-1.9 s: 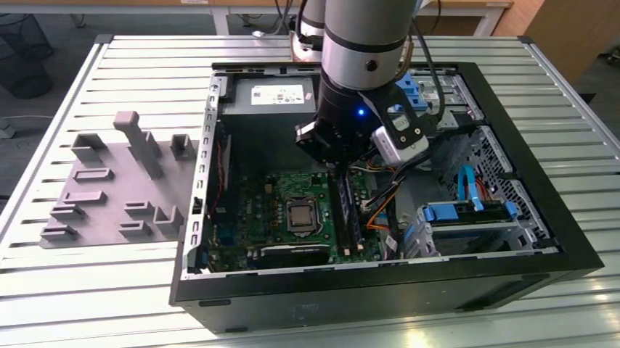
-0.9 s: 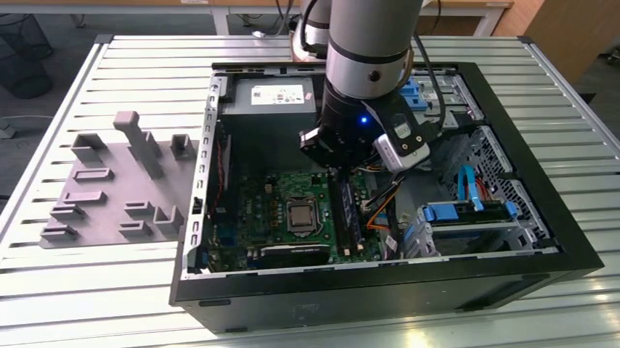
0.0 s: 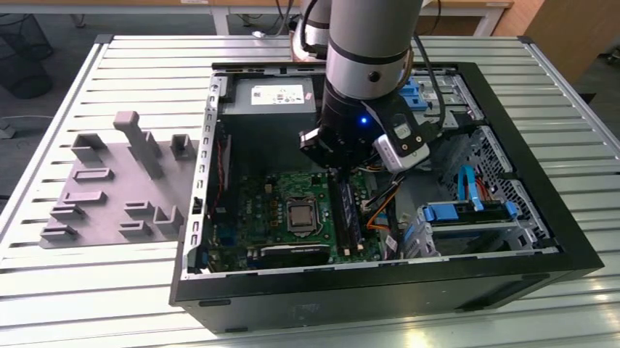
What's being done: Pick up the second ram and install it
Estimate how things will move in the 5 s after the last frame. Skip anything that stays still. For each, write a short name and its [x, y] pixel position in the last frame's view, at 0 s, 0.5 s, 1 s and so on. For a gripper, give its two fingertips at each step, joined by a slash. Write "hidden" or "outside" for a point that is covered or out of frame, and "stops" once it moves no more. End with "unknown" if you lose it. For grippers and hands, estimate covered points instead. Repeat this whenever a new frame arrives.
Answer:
RAM stick: [346, 198] [346, 199] [345, 202] [345, 206] [344, 209] [344, 210] [344, 211] [344, 212] [343, 215] stops
gripper: [343, 187]/[341, 187] [343, 187]/[341, 187] [343, 190]/[341, 190] [343, 194]/[340, 194] [343, 196]/[340, 197] [343, 197]/[340, 197] [343, 197]/[340, 197] [342, 199]/[340, 199] [342, 203]/[339, 204] stops

